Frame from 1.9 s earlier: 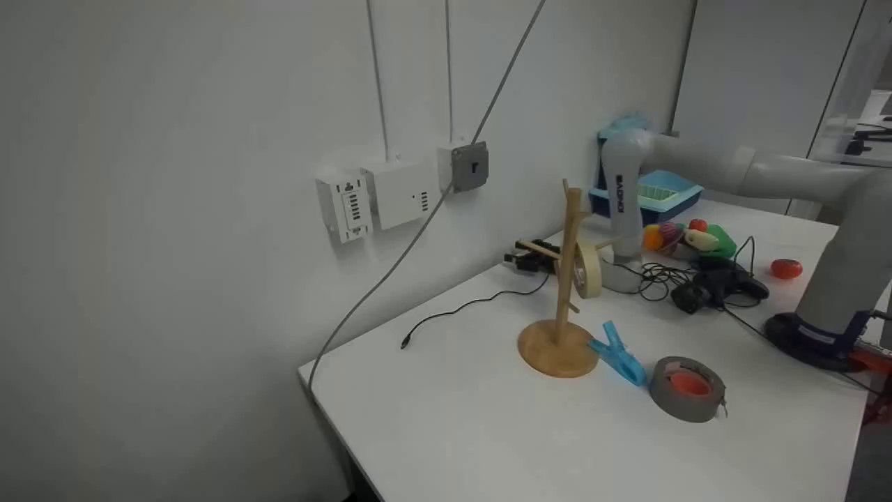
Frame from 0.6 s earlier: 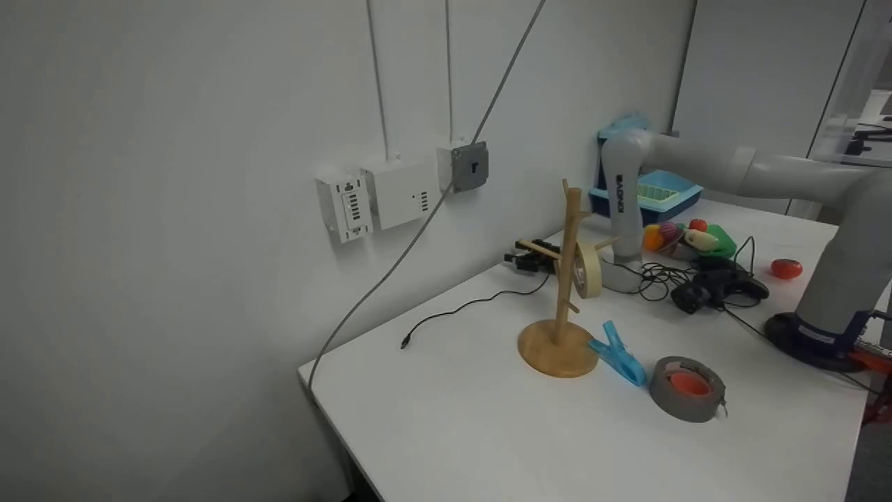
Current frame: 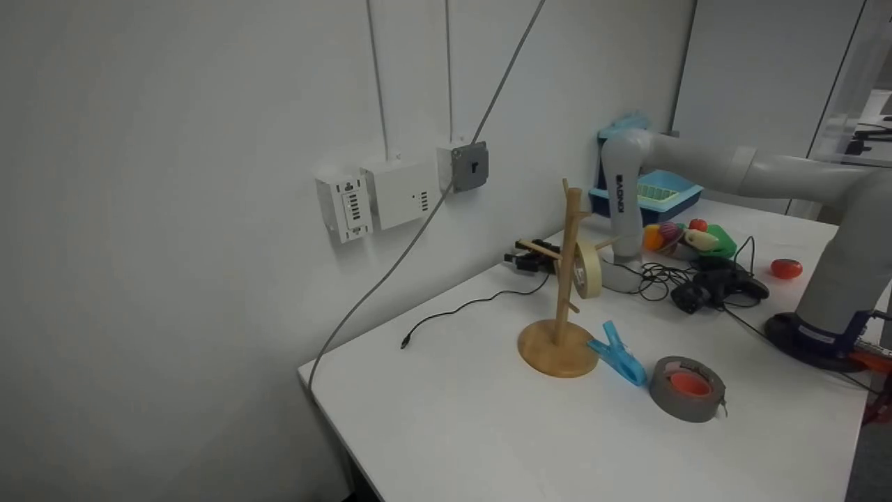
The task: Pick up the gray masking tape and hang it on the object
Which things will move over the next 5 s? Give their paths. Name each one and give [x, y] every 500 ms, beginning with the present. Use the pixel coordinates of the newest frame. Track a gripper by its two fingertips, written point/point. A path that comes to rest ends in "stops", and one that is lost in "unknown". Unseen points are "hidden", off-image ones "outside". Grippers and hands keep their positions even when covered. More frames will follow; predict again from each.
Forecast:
gripper: outside outside [872, 260]/[839, 282] [864, 267]/[831, 290] [865, 285]/[833, 310] [840, 308]/[813, 332] [800, 327]/[774, 352] [757, 332]/[731, 356] [745, 330]/[719, 353] [758, 345]/[733, 369] [747, 346]/[724, 372]

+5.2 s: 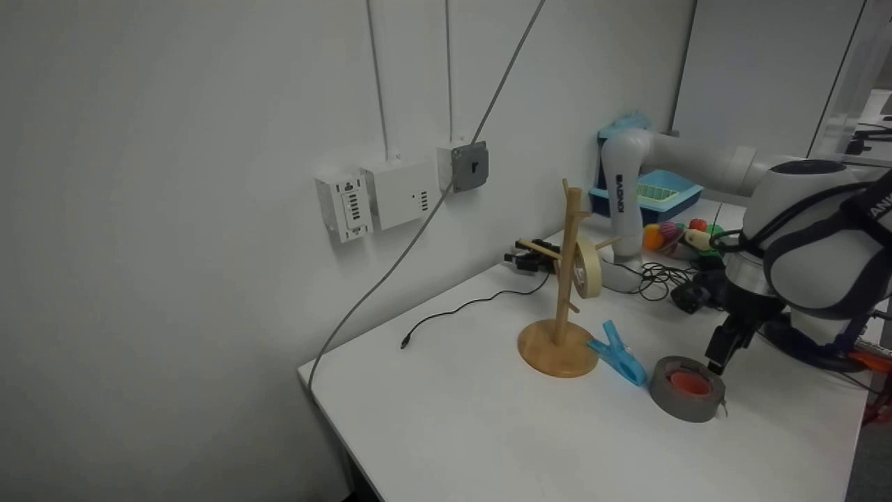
gray tape roll: [687, 389] [684, 387] [681, 385] [677, 383] [677, 383] [677, 383] [676, 383] [676, 383] [675, 379] [675, 376] [676, 371]
small red cup: [687, 390] [685, 389] [682, 388] [679, 386] [679, 386] [677, 386] [676, 386] [674, 386] [672, 387] stops
gripper: [739, 345]/[716, 370] [728, 345]/[705, 369] [717, 342]/[694, 365] [712, 340]/[689, 364] [707, 338]/[684, 362] [706, 341]/[684, 365] [702, 348]/[681, 372] [696, 355]/[681, 372] [690, 360]/[686, 364] stops

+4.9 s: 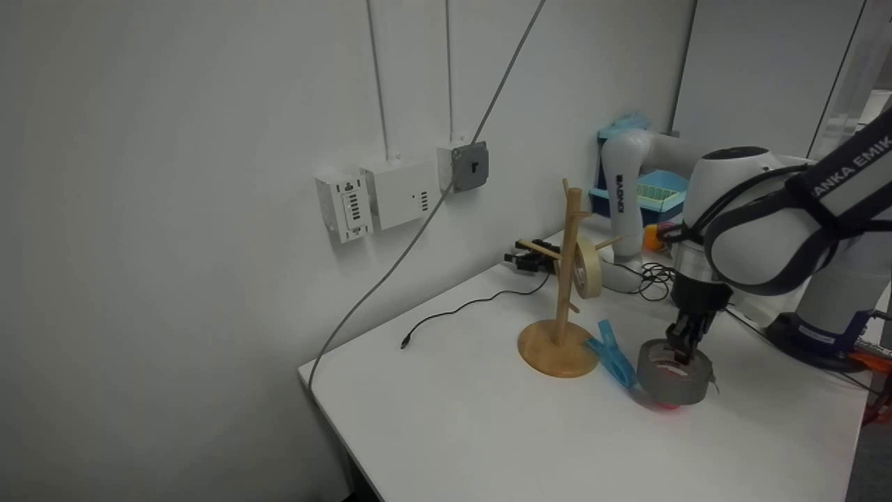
gray tape roll: [675, 372] [682, 361] [695, 328] [709, 287] [701, 263] [694, 239] [685, 218] [670, 218] [656, 218] [651, 218] [645, 229]
gripper: [686, 356]/[682, 361] [693, 344]/[689, 349] [708, 319]/[705, 325] [717, 266]/[714, 271] [719, 261]/[716, 267] [708, 239]/[704, 244] [696, 201]/[691, 205] [683, 210]/[678, 214] [669, 202]/[664, 206] [666, 208]/[661, 212] [657, 218]/[652, 222]

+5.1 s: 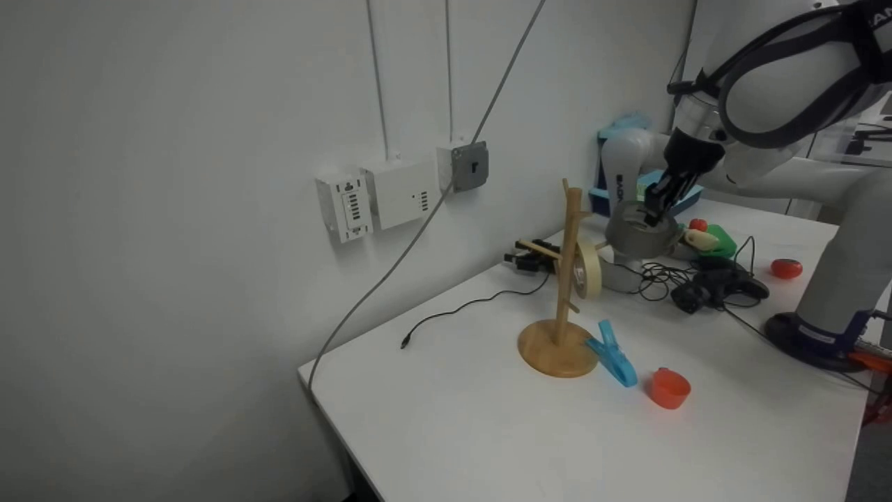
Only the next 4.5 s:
gray tape roll: [644, 230] [635, 236] [610, 258] stops
gripper: [655, 220]/[650, 223] [650, 225]/[645, 229] [659, 223]/[639, 236] [666, 215]/[640, 235] [664, 201]/[638, 223] [673, 192]/[645, 216] [706, 206]/[675, 232] [729, 226]/[698, 255] [738, 246]/[707, 276] [717, 235]/[686, 263]

